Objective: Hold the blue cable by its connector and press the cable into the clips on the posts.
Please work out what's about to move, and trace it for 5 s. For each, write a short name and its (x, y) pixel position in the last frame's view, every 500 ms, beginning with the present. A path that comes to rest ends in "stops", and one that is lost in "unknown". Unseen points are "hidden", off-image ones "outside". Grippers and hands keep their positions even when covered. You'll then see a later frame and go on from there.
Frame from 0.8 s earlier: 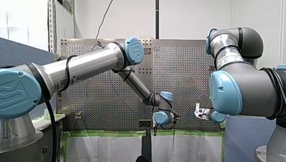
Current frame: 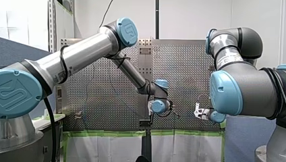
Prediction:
robot's left gripper: (170, 105) (167, 102) (163, 100) (157, 96) (152, 92) (146, 88) (140, 85) (135, 81) (129, 77) (127, 83) (127, 83)
robot's right gripper: (204, 113) (204, 113) (203, 113) (203, 113) (203, 113) (202, 113) (202, 114) (200, 111) (200, 106) (198, 100) (198, 100)

